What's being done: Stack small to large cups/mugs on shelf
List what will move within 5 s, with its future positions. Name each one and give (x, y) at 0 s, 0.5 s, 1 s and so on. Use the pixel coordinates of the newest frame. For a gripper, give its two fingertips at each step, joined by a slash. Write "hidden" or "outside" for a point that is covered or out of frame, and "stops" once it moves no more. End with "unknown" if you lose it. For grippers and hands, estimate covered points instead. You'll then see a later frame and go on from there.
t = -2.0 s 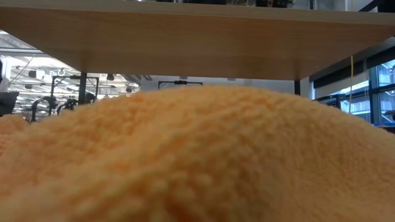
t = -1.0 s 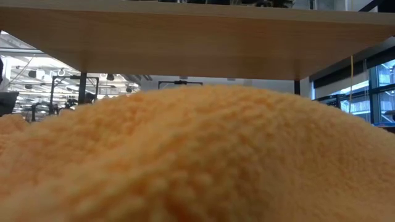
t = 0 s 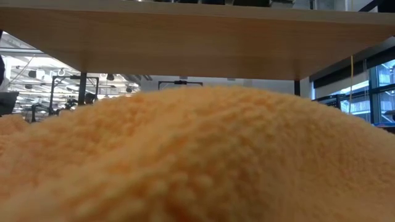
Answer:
dark green mug with brown base: hidden hidden hidden hidden hidden hidden hidden hidden hidden (262, 94) (244, 69)
black robot gripper: outside outside (260, 83)/(273, 86) (256, 96)/(270, 99) (251, 114)/(266, 116) (251, 119)/(265, 120) (253, 120)/(263, 121) (254, 120)/(260, 121) (254, 115)/(260, 116) (257, 89)/(264, 91) (243, 62)/(250, 63)

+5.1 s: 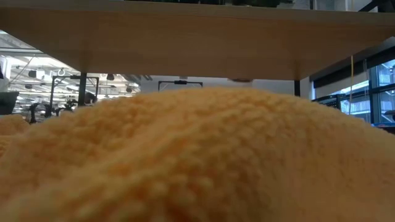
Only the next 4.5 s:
dark green mug with brown base: (241, 64) (240, 43) (239, 22) (239, 4) (247, 2) (256, 1) (275, 1) (291, 3) stops

